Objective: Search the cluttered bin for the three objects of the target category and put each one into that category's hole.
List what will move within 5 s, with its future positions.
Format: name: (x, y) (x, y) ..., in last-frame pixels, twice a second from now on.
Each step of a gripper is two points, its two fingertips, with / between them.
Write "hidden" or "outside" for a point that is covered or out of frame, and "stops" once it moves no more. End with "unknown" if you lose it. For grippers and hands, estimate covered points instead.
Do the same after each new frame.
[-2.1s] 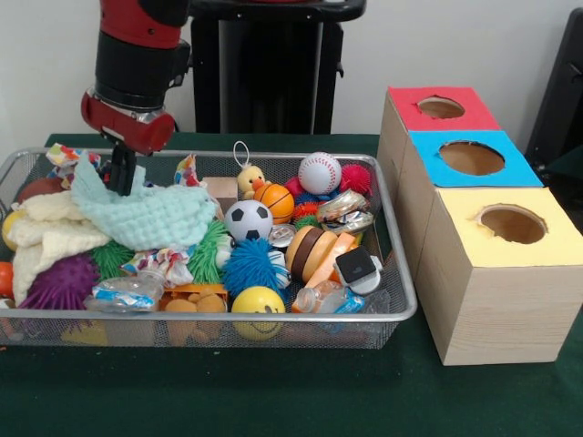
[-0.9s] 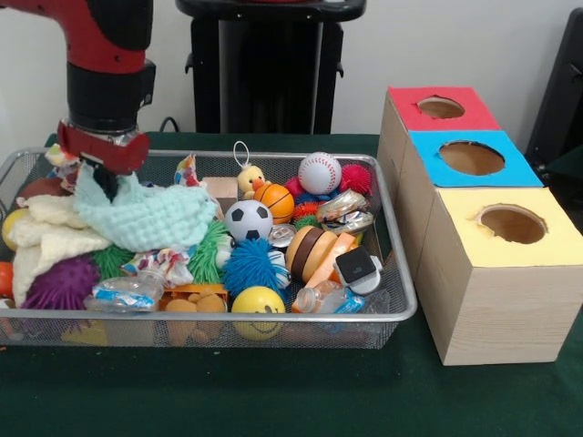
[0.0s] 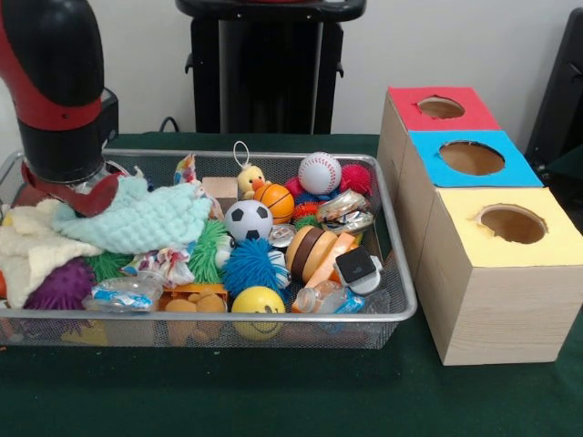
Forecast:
mint green textured cloth: (135, 216) (116, 221) (106, 221) stops
cream cloth: (40, 248) (29, 264) (23, 271) stops
gripper: (75, 241)/(75, 241) (39, 239)/(39, 239) outside outside (3, 275)/(3, 275) (76, 279)/(76, 279) (124, 307)/(124, 307) (128, 332)/(128, 332) (118, 321)/(118, 321) (86, 284)/(86, 284) (71, 270)/(71, 270)

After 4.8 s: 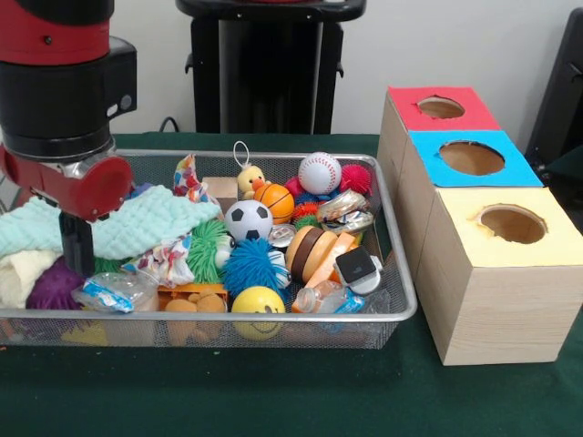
gripper: (72, 271)/(72, 271) (79, 277)/(79, 277) (109, 298)/(109, 298) (125, 307)/(125, 307) (130, 303)/(130, 303) (117, 290)/(117, 290) (97, 279)/(97, 279) (95, 273)/(95, 273) (98, 272)/(98, 272) (102, 275)/(102, 275) (116, 288)/(116, 288)

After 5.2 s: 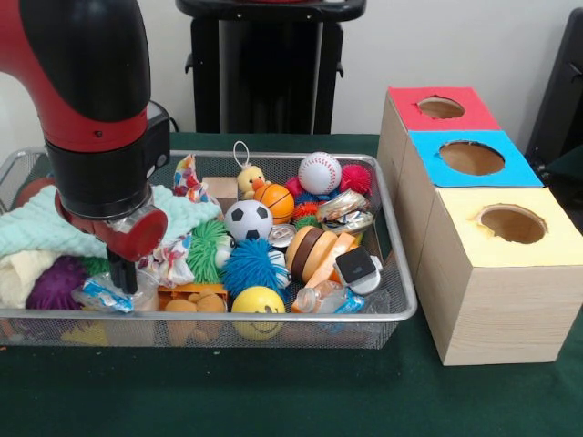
crushed clear plastic bottle: (116, 292) (116, 292) (116, 292) (116, 292) (116, 292) (116, 292) (116, 292) (116, 292) (118, 293) (103, 301) (68, 317)
gripper: (118, 289)/(118, 289) (117, 289)/(117, 289) (117, 288)/(117, 288) (117, 288)/(117, 288) (114, 286)/(114, 286) (121, 291)/(103, 279) (115, 289)/(87, 271) (113, 289)/(85, 271) (120, 296)/(91, 278) (109, 301)/(80, 282) (73, 316)/(42, 294)

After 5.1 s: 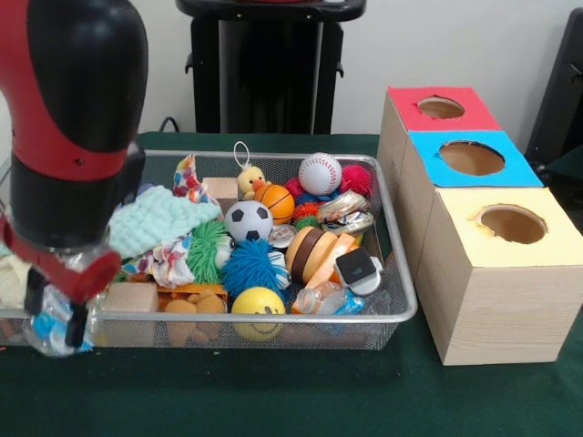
crushed clear plastic bottle: (61, 320) (109, 401) (135, 404) (141, 401) (147, 396) (152, 392) (152, 392) (152, 392) (151, 395) (150, 399) (146, 404)
gripper: (61, 338)/(31, 315) (69, 425)/(41, 401) outside/(61, 413) (89, 432)/(64, 406) (97, 409)/(74, 384) (122, 389)/(104, 362) (147, 385)/(137, 357) (146, 388)/(142, 359) (147, 398)/(147, 369) (144, 401)/(145, 372) (137, 412)/(138, 383)

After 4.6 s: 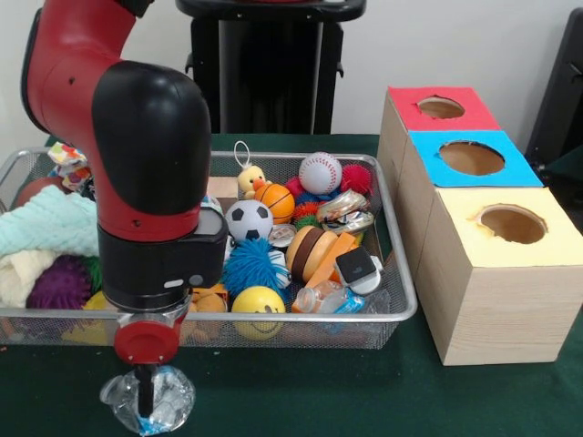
crushed clear plastic bottle: (149, 400) (145, 405) (147, 401) (153, 394) (157, 391) (157, 391) (156, 391) (149, 395) (140, 401) (126, 405) (106, 411)
gripper: (143, 404)/(144, 374) (137, 413)/(138, 383) (144, 408)/(142, 378) (160, 392)/(157, 362) (182, 383)/(188, 353) (188, 385)/(205, 359) (168, 386)/(190, 363) (164, 398)/(192, 385) (164, 401)/(196, 398) (142, 395)/(172, 393) (110, 382)/(139, 382)

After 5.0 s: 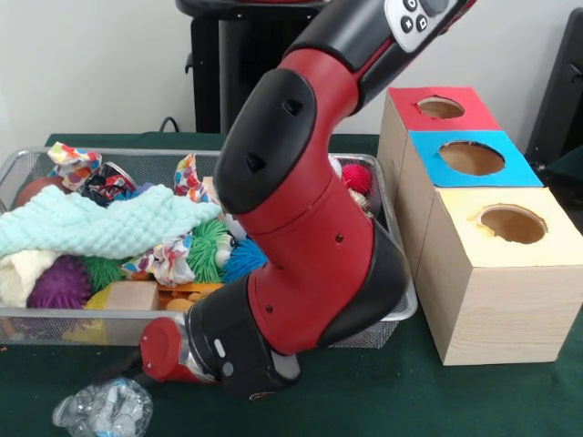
crushed clear plastic bottle: (106, 411) (104, 413) (106, 418) (108, 426) (104, 431) (100, 429) stops
gripper: (110, 382)/(139, 382) (89, 377)/(116, 377) (102, 387)/(128, 389) (115, 398)/(146, 407) (108, 410)/(142, 417) (117, 412)/(144, 416) (128, 414)/(129, 414) (133, 417)/(133, 417) (141, 393)/(141, 393) (85, 315)/(85, 315) (32, 267)/(32, 267)

